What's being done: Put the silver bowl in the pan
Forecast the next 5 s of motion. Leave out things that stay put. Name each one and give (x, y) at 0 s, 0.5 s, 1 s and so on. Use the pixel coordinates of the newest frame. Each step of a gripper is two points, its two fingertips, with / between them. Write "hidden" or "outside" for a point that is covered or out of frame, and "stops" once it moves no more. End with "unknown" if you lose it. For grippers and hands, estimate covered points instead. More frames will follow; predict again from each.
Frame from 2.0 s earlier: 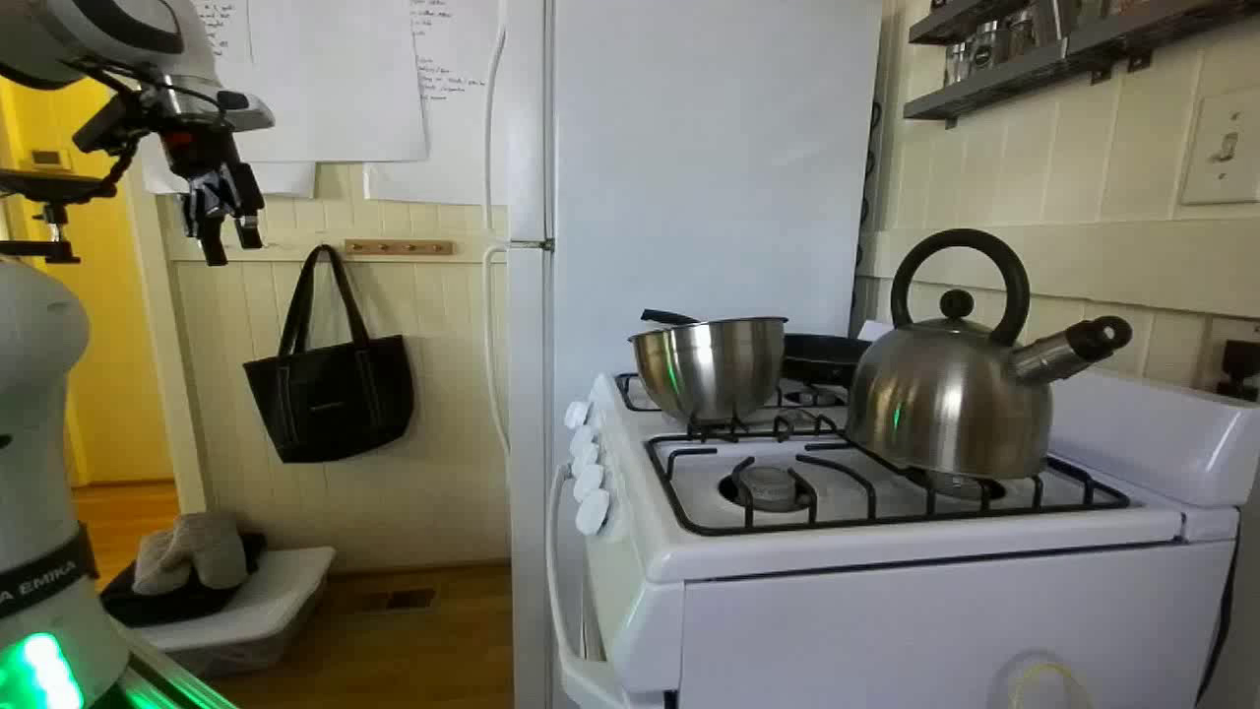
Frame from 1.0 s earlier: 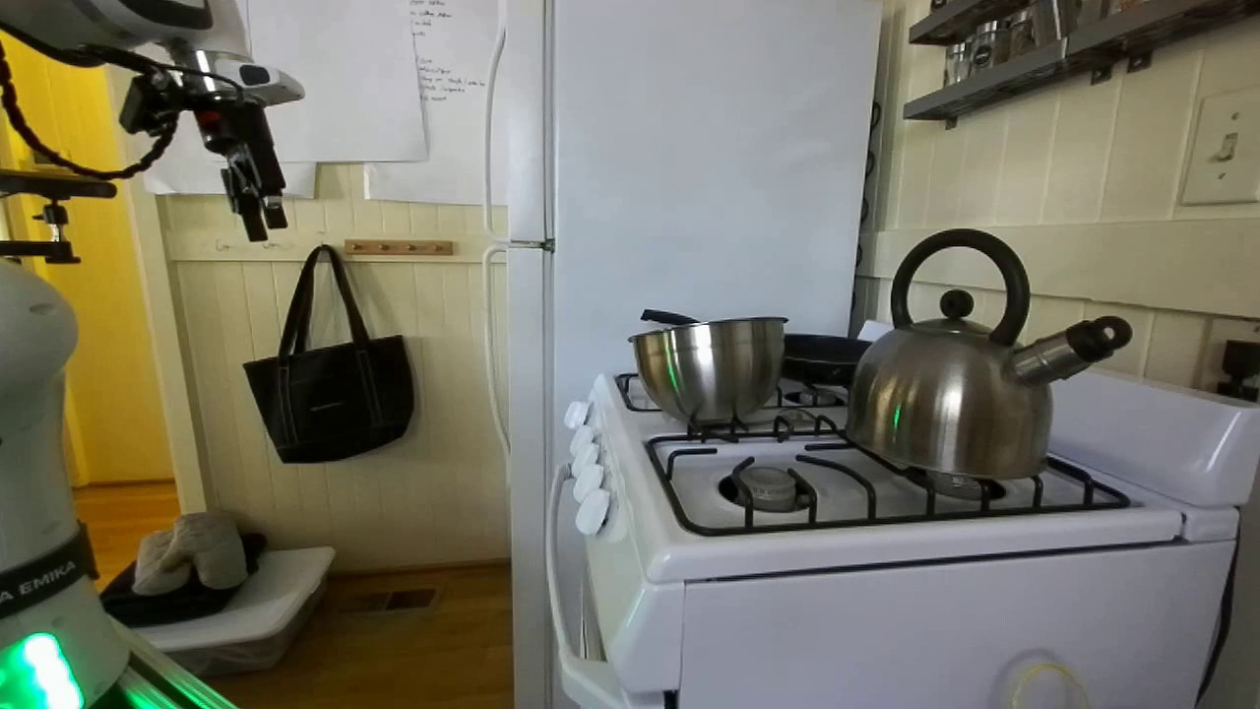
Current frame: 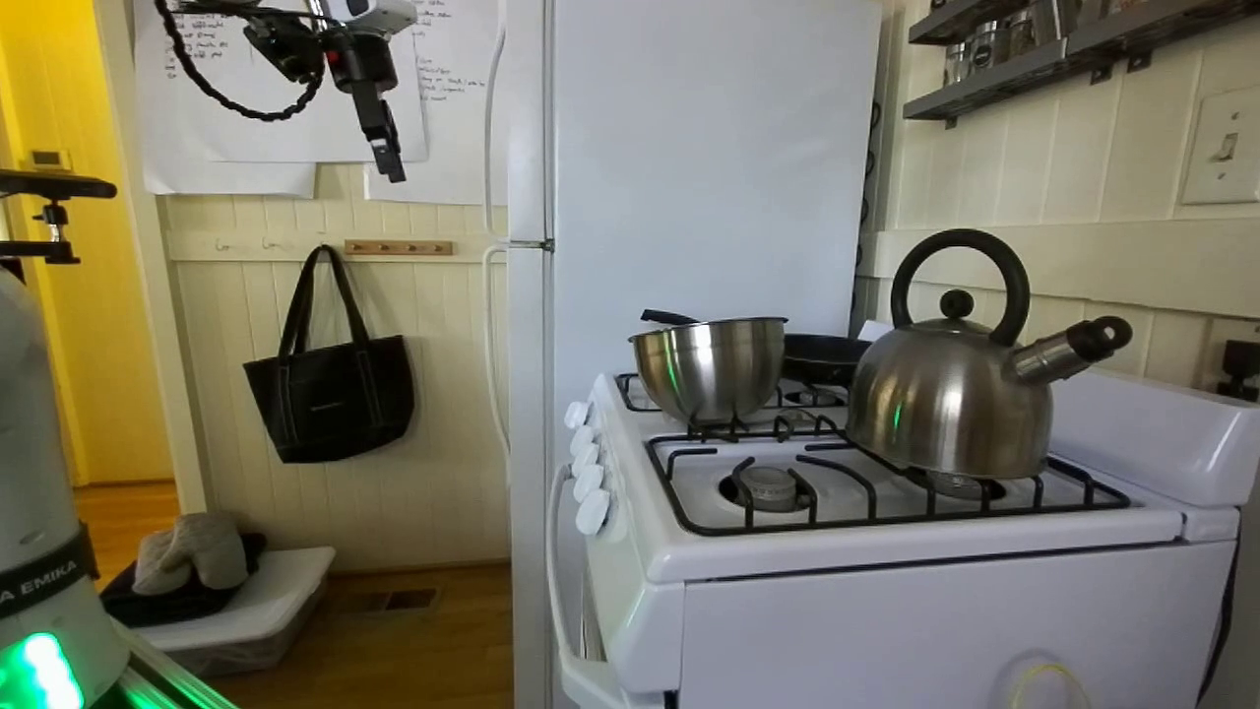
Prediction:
gripper: (392, 173)/(400, 182) (474, 184)/(498, 188) (528, 198)/(568, 202) (539, 199)/(578, 201) (575, 233)/(615, 231) (585, 290)/(630, 290) (592, 307)/(637, 307) (607, 334)/(652, 335) (618, 349)/(663, 350) (639, 345)/(663, 348) (656, 336)/(662, 337)

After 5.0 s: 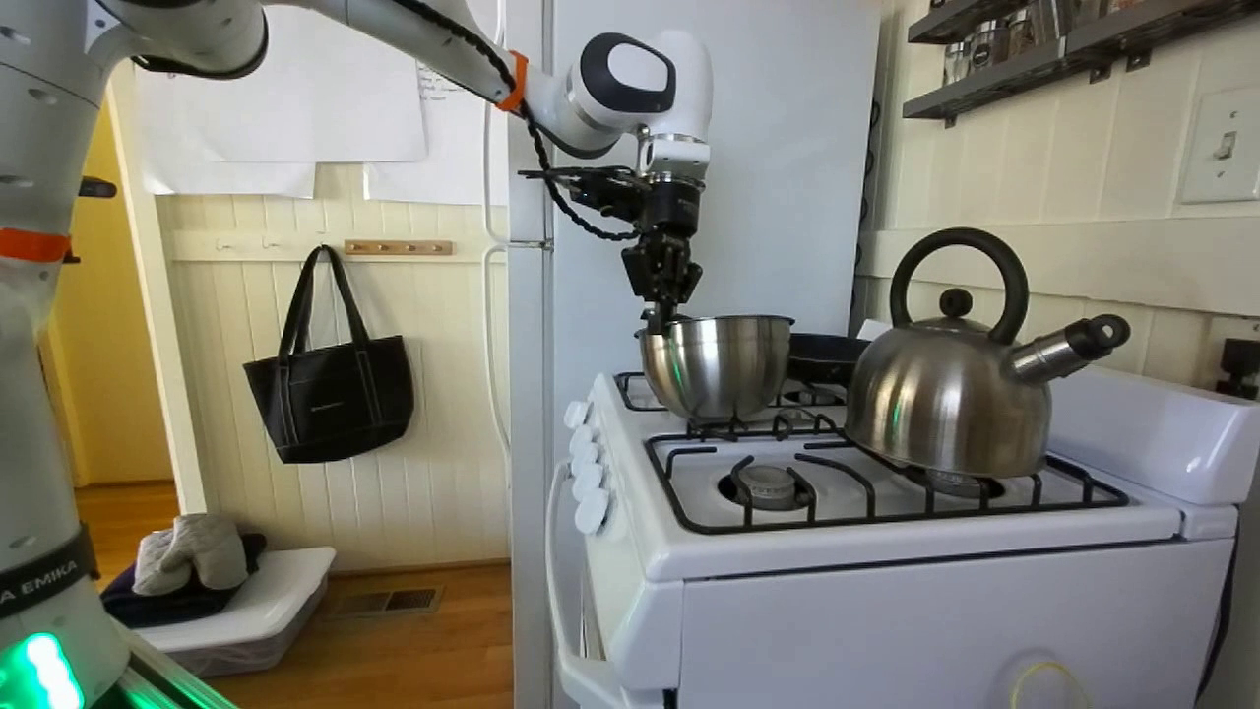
silver bowl: (715, 366) (704, 355) (699, 354) (704, 356) (704, 366) (703, 372) (712, 369) (723, 349) (729, 311) (735, 273) (740, 277)
gripper: (656, 336)/(662, 337) (657, 307)/(661, 307) (654, 297)/(658, 297) (654, 307)/(657, 307) (635, 347)/(660, 352) (626, 350)/(674, 361) (642, 361)/(671, 366) (674, 347)/(684, 347) (676, 314)/(686, 313) (681, 264)/(690, 262) (694, 242)/(701, 240)

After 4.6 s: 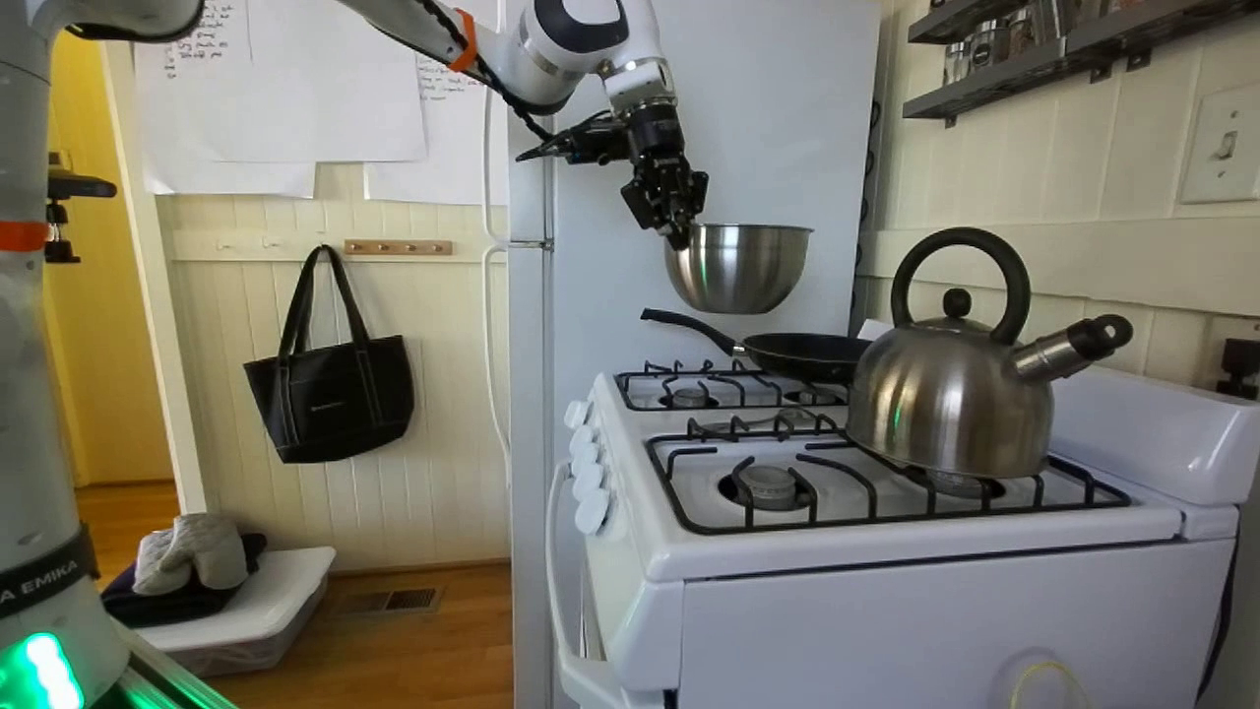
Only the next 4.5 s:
silver bowl: (736, 266) (741, 280) (746, 294) (772, 284) (788, 299) (794, 313) (798, 323) (801, 333) stops
gripper: (682, 253)/(690, 251) (697, 244)/(704, 242) (700, 276)/(707, 274) (731, 276)/(737, 273) (738, 290)/(745, 288) (742, 304)/(750, 302) (741, 309)/(748, 306) (729, 307)/(755, 299) (717, 285)/(760, 270) (699, 232)/(754, 231)

